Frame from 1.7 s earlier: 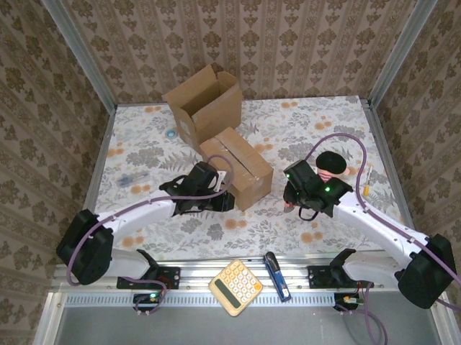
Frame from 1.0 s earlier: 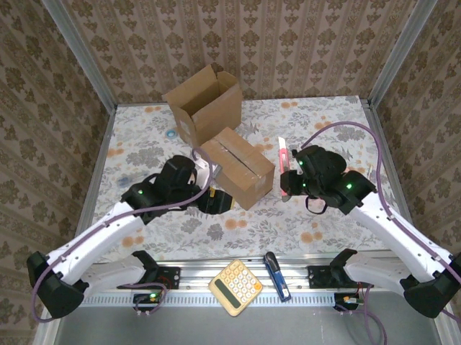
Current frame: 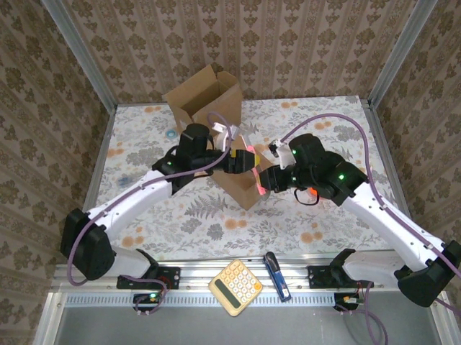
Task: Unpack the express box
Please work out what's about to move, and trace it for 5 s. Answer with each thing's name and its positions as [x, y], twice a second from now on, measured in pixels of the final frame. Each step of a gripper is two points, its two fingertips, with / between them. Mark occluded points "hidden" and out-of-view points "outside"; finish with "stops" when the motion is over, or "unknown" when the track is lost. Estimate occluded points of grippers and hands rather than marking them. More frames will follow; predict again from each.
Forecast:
pink utility knife: [254, 167] [286, 202] [298, 216] [299, 217] [300, 218] [302, 218] [294, 218] [297, 215] [293, 193] [281, 181] [273, 180]
robot's left gripper: [248, 158]/[259, 160] [256, 157]/[257, 157] [240, 154]/[247, 155] [223, 155]/[239, 162] [220, 157]/[237, 165] [220, 159]/[237, 167] [220, 161]/[237, 168] [221, 162]/[237, 170] [239, 171]/[254, 180] [260, 164]/[273, 172] [265, 164]/[275, 169]
robot's right gripper: [259, 178]/[264, 177] [252, 175]/[257, 174] [275, 191]/[293, 187] [280, 218]/[303, 214] [285, 218]/[308, 214] [289, 216]/[309, 216] [291, 215]/[299, 216] [296, 212]/[301, 213] [292, 188]/[298, 188] [273, 181]/[278, 179] [268, 184]/[273, 182]

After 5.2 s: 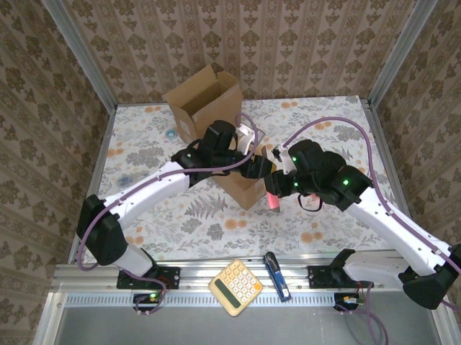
pink utility knife: [270, 180] [268, 178] [259, 172] [251, 165] [250, 164] [261, 154] [266, 140] [246, 144] [237, 145] [236, 144] [239, 138]
robot's left gripper: [267, 165]/[275, 169] [272, 166]/[273, 167] [255, 147]/[257, 147] [249, 143]/[250, 143] [247, 138]/[249, 137] [222, 126]/[239, 132] [229, 136]/[236, 152] [237, 129]/[234, 152] [241, 128]/[237, 141] [240, 132]/[240, 133] [242, 126]/[242, 127]
robot's right gripper: [266, 181]/[271, 180] [264, 180]/[269, 179] [244, 185]/[265, 174] [239, 181]/[261, 170] [256, 171]/[257, 171] [265, 170]/[267, 169] [262, 167]/[263, 166] [246, 175]/[246, 174] [241, 174]/[242, 173] [242, 173]/[242, 172] [241, 168]/[242, 157]

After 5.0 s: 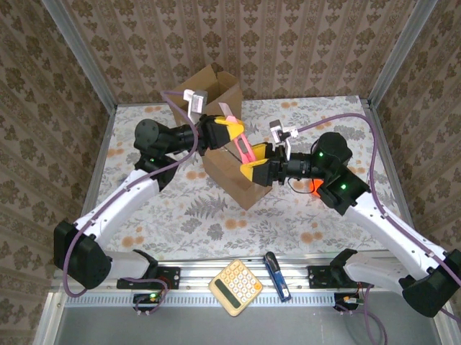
pink utility knife: [239, 138] [237, 132] [235, 129] [235, 128] [234, 128] [234, 126] [237, 124] [239, 118] [236, 127] [232, 135] [227, 142]
robot's left gripper: [242, 126]/[242, 127] [239, 119]/[239, 120] [238, 118]/[238, 119] [236, 117]/[236, 118] [236, 118]/[236, 118] [235, 117]/[235, 118] [216, 116]/[218, 123] [192, 142]/[207, 138] [196, 167]/[213, 156] [206, 170]/[219, 158] [209, 171]/[219, 160]
robot's right gripper: [241, 168]/[242, 157] [239, 157]/[240, 148] [241, 150]/[241, 143] [237, 146]/[238, 141] [239, 143]/[240, 139] [240, 140]/[240, 138] [244, 137]/[245, 136] [244, 128]/[247, 127] [240, 135]/[243, 133] [236, 142]/[239, 140] [232, 145]/[235, 142]

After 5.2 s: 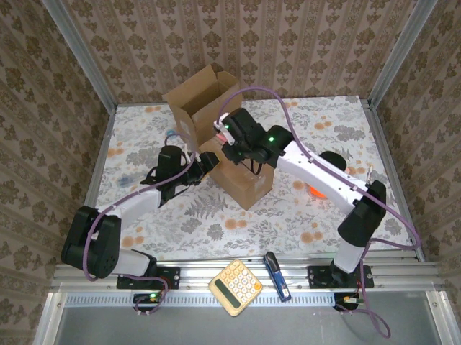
pink utility knife: [226, 143] [224, 146] [224, 146] [223, 148] [224, 149] [227, 151] [230, 153] [232, 156] [235, 159] [237, 164] [241, 172]
robot's right gripper: [230, 147]/[233, 145] [230, 150]/[233, 148] [230, 150]/[233, 148] [229, 152]/[232, 149] [230, 152]/[233, 149] [233, 154]/[236, 152] [237, 156]/[240, 154] [238, 156]/[241, 154] [242, 163]/[246, 161] [246, 173]/[250, 171] [249, 183]/[253, 181]

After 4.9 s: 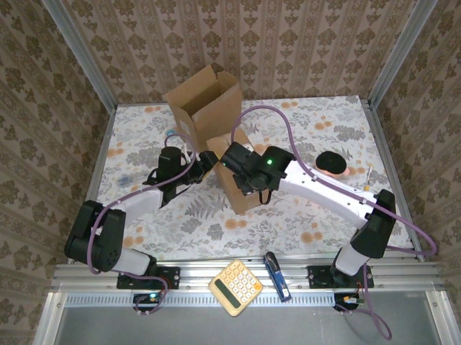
pink utility knife: [240, 170] [245, 182] [250, 193] [261, 195] [273, 194] [269, 192] [260, 183] [263, 170] [264, 162] [277, 160] [296, 154]
taped cardboard box: [239, 170] [240, 170] [240, 170] [241, 170] [241, 170] [241, 170] [238, 169] [231, 168] [227, 170] stops
robot's left gripper: [210, 168]/[218, 158] [211, 167]/[219, 157] [211, 167]/[219, 157] [212, 164]/[223, 152] [206, 136]/[220, 130] [209, 132]/[223, 131] [201, 136]/[216, 136] [199, 153]/[214, 153] [195, 164]/[212, 163] [190, 154]/[215, 154] [208, 139]/[227, 144]
robot's right gripper: [248, 181]/[252, 179] [254, 194]/[258, 192] [256, 202]/[260, 201] [266, 199]/[271, 198] [295, 189]/[300, 189] [287, 196]/[291, 195] [279, 183]/[283, 182] [284, 170]/[287, 168] [283, 163]/[286, 161] [287, 162]/[291, 161] [302, 158]/[306, 158]

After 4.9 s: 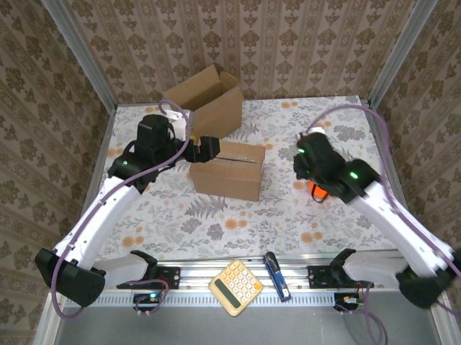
pink utility knife: [303, 157] [269, 142] [260, 132] [255, 132] [263, 148] [264, 154] [270, 155] [275, 159] [278, 164] stops
robot's left gripper: [196, 140]/[219, 143] [250, 136]/[255, 149] [260, 129]/[260, 142] [261, 132]/[260, 132] [265, 138]/[265, 139] [266, 142]/[266, 144] [255, 132]/[258, 148] [207, 134]/[229, 137] [188, 144]/[211, 144] [194, 144]/[216, 145] [197, 146]/[219, 147]
robot's right gripper: [302, 158]/[306, 158] [275, 157]/[278, 156] [267, 148]/[268, 147] [262, 150]/[263, 148] [256, 152]/[260, 147] [255, 157]/[256, 154] [260, 155]/[262, 154] [267, 158]/[269, 157] [271, 163]/[273, 162] stops

